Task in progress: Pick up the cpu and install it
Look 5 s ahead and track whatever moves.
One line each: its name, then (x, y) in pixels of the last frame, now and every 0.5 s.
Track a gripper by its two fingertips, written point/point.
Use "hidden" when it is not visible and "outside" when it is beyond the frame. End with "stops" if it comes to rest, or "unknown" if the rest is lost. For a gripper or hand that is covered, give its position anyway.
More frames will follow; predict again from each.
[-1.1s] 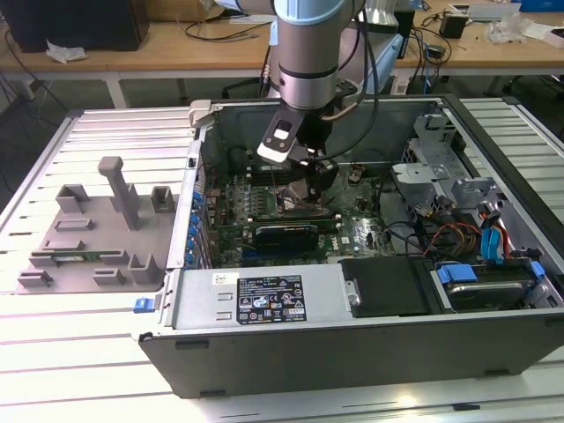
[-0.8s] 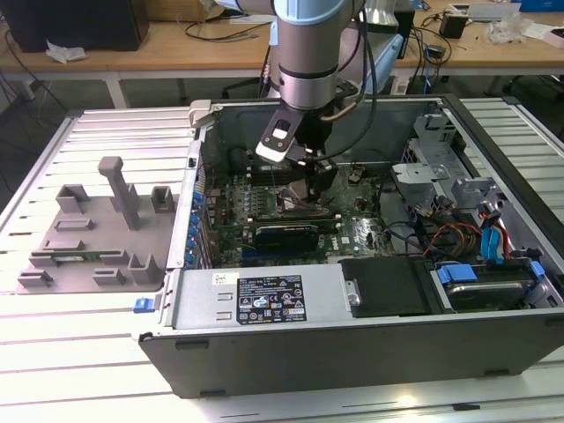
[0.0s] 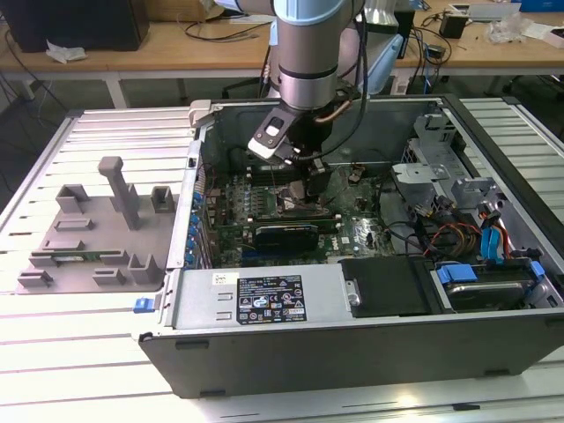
gripper: (310, 203)/(301, 185) (308, 204)/(303, 186) (307, 204)/(303, 185) (304, 203)/(301, 185) (302, 205)/(298, 186) (301, 208)/(298, 190) stops

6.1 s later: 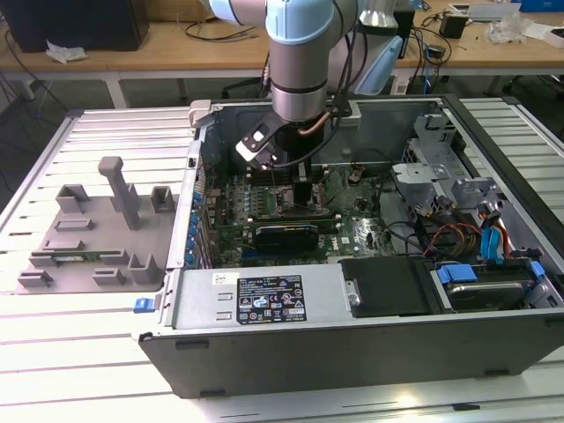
gripper: (300, 209)/(298, 189) (301, 204)/(298, 183) (301, 199)/(298, 178) (301, 199)/(298, 178) (300, 195)/(299, 185) stops

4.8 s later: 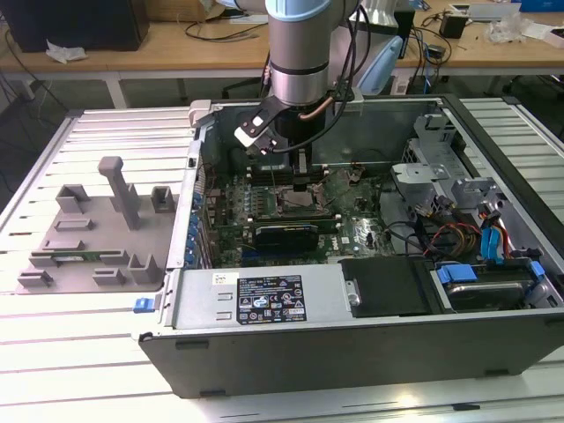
gripper: (300, 192)/(300, 192) (299, 193)/(299, 193) (299, 197)/(299, 197) (299, 199)/(299, 199) (299, 201)/(299, 201) (299, 199)/(299, 199) (300, 189)/(300, 189) (301, 176)/(301, 175) (301, 168)/(301, 168) stops

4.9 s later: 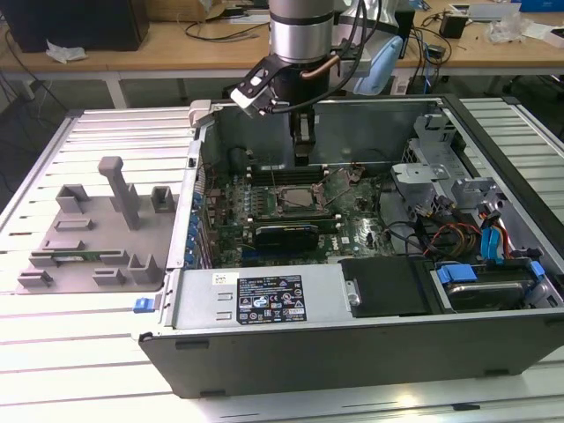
gripper: (301, 167)/(301, 167) (301, 167)/(301, 167) (317, 166)/(317, 166) (331, 166)/(331, 166) (342, 170)/(342, 169) (353, 172)/(353, 172) (356, 176)/(356, 175) (356, 179)/(356, 179) (355, 181)/(355, 181) (351, 182)/(351, 181) (340, 182)/(340, 182)

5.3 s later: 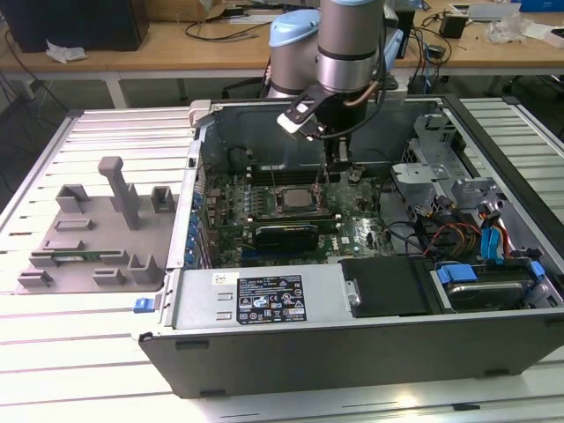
metal CPU socket retention frame: (322, 183) (310, 189) (299, 197) stops
gripper: (332, 182)/(332, 182) (327, 183)/(327, 182) (327, 183)/(327, 182) (324, 183)/(324, 183) (322, 186)/(322, 186) (313, 189)/(313, 188) (304, 190)/(304, 190) stops

